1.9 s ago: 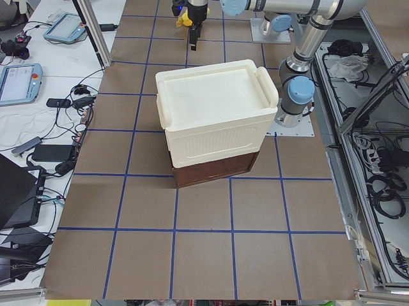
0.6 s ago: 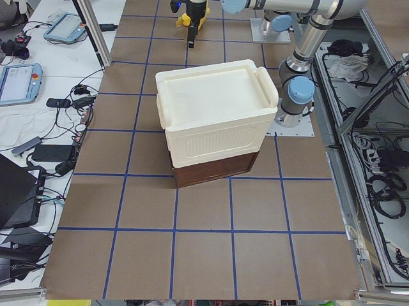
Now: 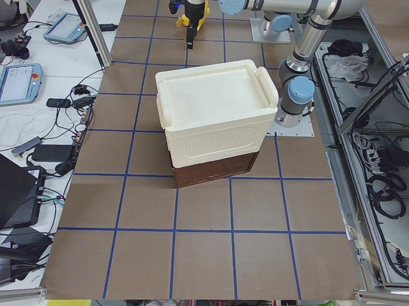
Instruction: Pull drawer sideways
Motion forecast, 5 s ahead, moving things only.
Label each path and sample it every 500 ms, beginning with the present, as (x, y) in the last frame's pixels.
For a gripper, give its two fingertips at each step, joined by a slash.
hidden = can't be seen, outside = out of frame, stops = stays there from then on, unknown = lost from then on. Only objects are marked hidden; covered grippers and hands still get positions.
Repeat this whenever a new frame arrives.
black robot gripper: (190, 48)/(189, 43) (189, 61)/(188, 55) (188, 73)/(187, 67) (187, 86)/(186, 79) (187, 94)/(187, 87) (188, 97)/(187, 91) (188, 101)/(187, 94) (189, 104)/(188, 98) (189, 107)/(188, 101) stops

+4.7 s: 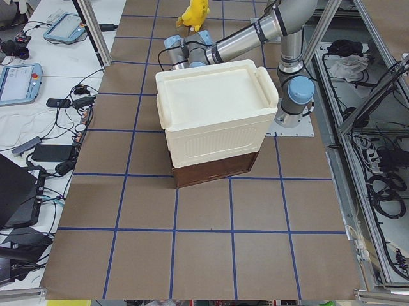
black robot gripper: (189, 108)/(188, 102) (189, 107)/(188, 103) (189, 106)/(189, 105) (189, 106)/(189, 104) (189, 106)/(188, 104) (188, 105)/(188, 103) (188, 104)/(187, 102) (188, 103)/(187, 101) (187, 102)/(187, 100) (187, 100)/(186, 98) (187, 98)/(186, 96)

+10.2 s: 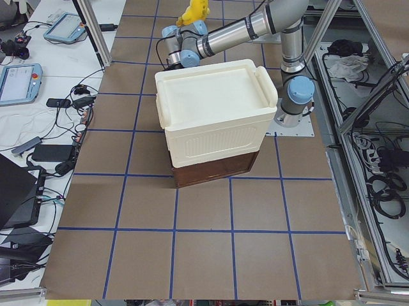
black robot gripper: (184, 96)/(183, 92) (184, 95)/(183, 90) (184, 94)/(183, 88) (183, 91)/(183, 85) (183, 88)/(182, 82) (183, 85)/(182, 79) (182, 82)/(182, 76) (180, 72)/(179, 65) (176, 56)/(175, 50) (176, 47)/(175, 40) (179, 46)/(179, 39)

